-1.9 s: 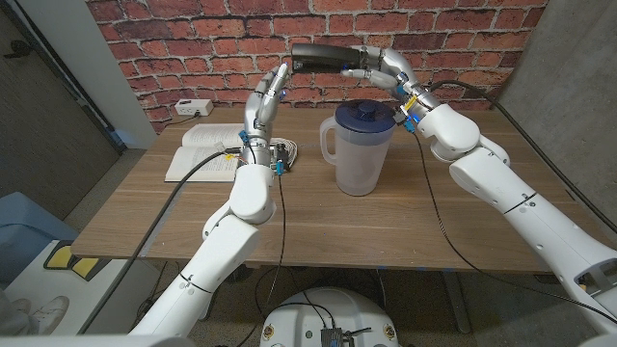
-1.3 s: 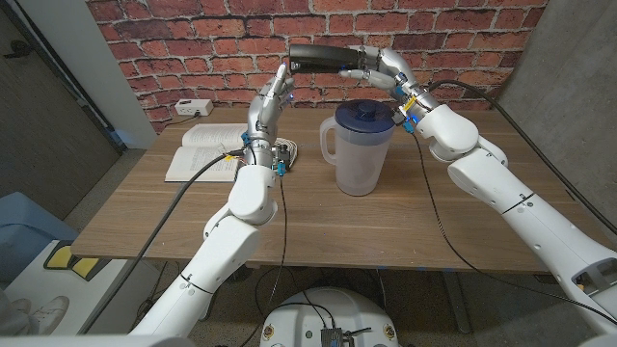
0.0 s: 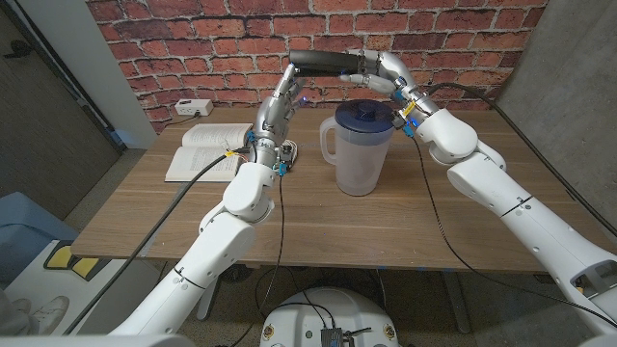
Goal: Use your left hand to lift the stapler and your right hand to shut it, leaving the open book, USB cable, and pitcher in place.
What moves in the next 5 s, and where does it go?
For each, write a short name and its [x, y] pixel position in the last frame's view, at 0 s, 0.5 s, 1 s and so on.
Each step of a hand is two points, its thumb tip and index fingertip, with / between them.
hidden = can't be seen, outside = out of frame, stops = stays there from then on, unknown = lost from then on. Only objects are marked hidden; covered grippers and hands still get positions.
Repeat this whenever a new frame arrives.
black stapler: [325, 64] [325, 65] [325, 67] [325, 70] [325, 71] [326, 73] [327, 75] stops
left robot hand: [291, 66]/[298, 72] [293, 66]/[302, 74] [293, 66]/[307, 76] [293, 66]/[311, 77] [295, 66]/[310, 78] [293, 66]/[310, 79] [294, 66]/[310, 80] [295, 66]/[310, 81] [298, 66]/[309, 82] [303, 68]/[308, 82] [304, 69]/[305, 82]
right robot hand: [340, 77]/[338, 57] [340, 78]/[338, 58] [340, 81]/[339, 59] [339, 83]/[339, 60] [340, 85]/[339, 62] [340, 86]/[340, 63] [342, 88]/[341, 65] stops

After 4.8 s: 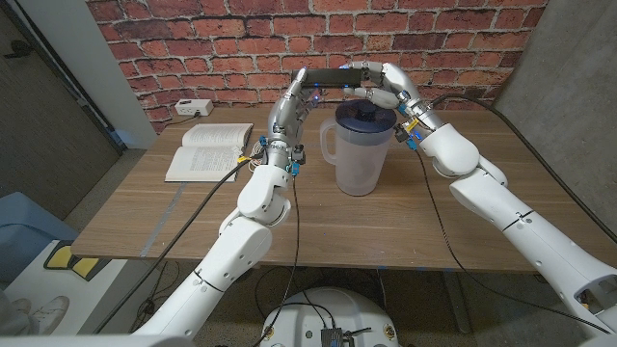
black stapler: [328, 78] [326, 80] [325, 82] [322, 83] [319, 82] [314, 83] [306, 86] [298, 89] [287, 98] [279, 105] [276, 109]
left robot hand: [305, 68]/[307, 82] [302, 71]/[302, 81] [300, 75]/[296, 82] [297, 76]/[291, 81] [293, 75]/[288, 81] [287, 76]/[283, 81] [278, 79]/[273, 85] [269, 84]/[264, 89] [259, 93]/[254, 98] [251, 100]/[248, 105] [248, 105]/[245, 110]

